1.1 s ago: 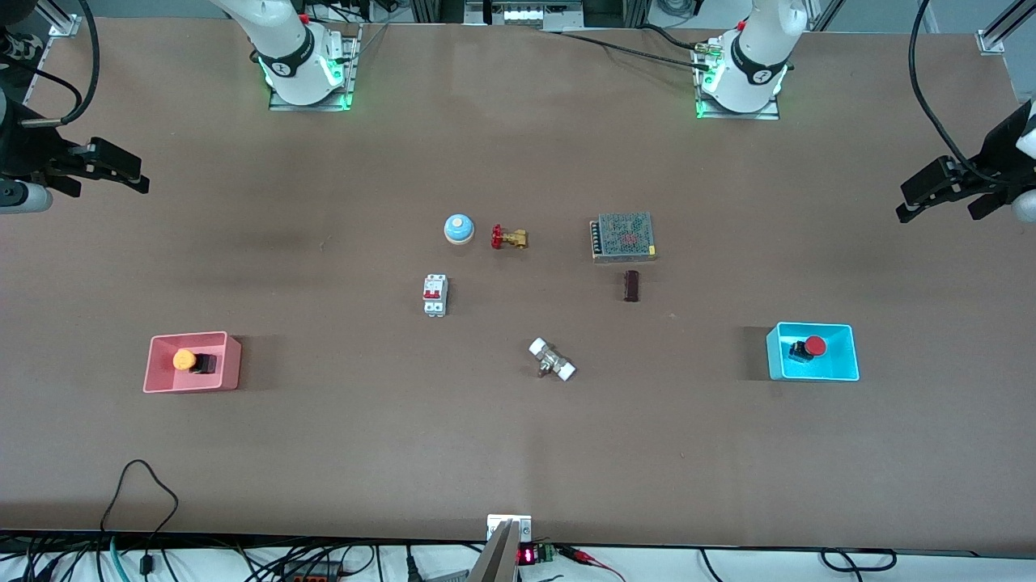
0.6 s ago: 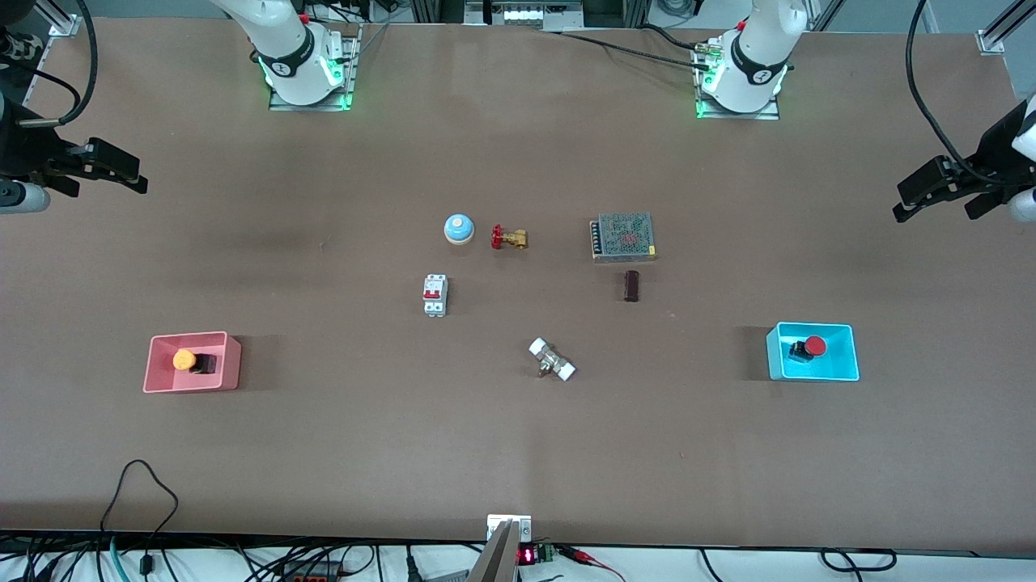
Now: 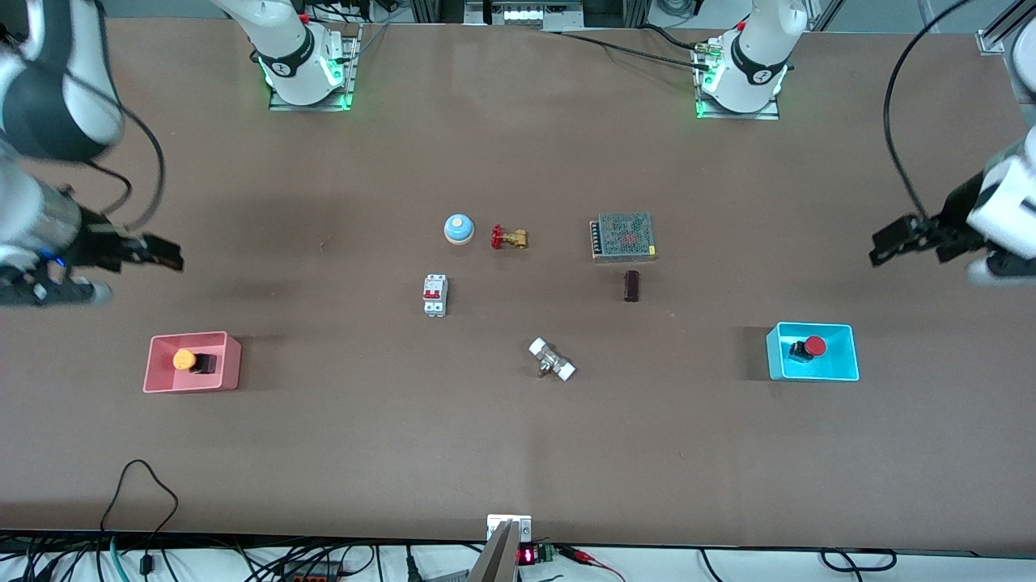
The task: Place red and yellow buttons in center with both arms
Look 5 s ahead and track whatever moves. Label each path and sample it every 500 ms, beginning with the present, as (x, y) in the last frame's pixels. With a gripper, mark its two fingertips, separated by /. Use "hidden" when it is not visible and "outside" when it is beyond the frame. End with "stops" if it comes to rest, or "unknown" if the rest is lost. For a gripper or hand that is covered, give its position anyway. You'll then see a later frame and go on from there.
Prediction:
yellow push button: (193, 360) (193, 360) (193, 360) (193, 360) (193, 360) (193, 360) (185, 356) (173, 348) (264, 330) (359, 315) (372, 318)
red push button: (808, 348) (808, 348) (808, 348) (808, 348) (808, 348) (808, 348) (816, 346) (829, 345) (771, 338) (710, 330) (672, 331)
robot's left gripper: (873, 264)/(934, 260) (844, 316)/(898, 311) (820, 334)/(869, 329) (799, 343)/(844, 339) (793, 345)/(831, 341) (800, 345)/(821, 343) (810, 351)/(830, 349) (824, 340)/(846, 339) (760, 332)/(782, 329) (699, 327)/(720, 323) (662, 328)/(681, 324)
robot's right gripper: (121, 270)/(178, 269) (157, 326)/(208, 325) (148, 357)/(198, 355) (157, 361)/(204, 359) (163, 360)/(209, 357) (178, 360)/(198, 359) (171, 360)/(192, 357) (154, 348)/(176, 343) (253, 334)/(276, 328) (343, 313)/(364, 310) (356, 322)/(376, 320)

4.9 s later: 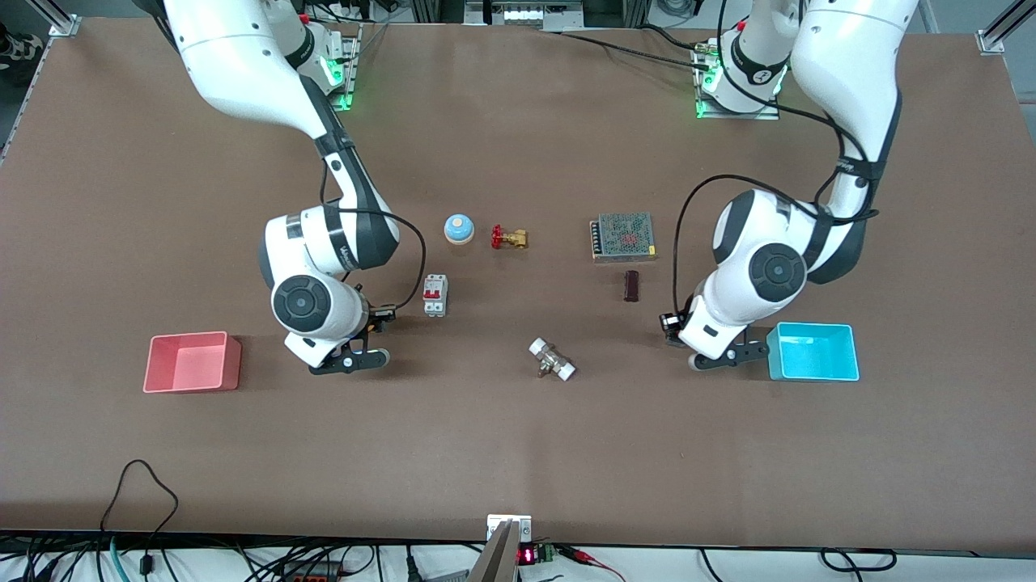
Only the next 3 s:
robot's left gripper: (669, 328)/(689, 324) (652, 327)/(671, 323) (647, 332)/(678, 325) (679, 335)/(724, 324) (743, 314)/(793, 303) (804, 280)/(860, 274) (853, 241)/(914, 239)
robot's right gripper: (355, 321)/(375, 319) (357, 321)/(376, 319) (351, 321)/(384, 319) (330, 315)/(381, 313) (220, 282)/(278, 286) (93, 255)/(153, 255) (86, 216)/(150, 216)

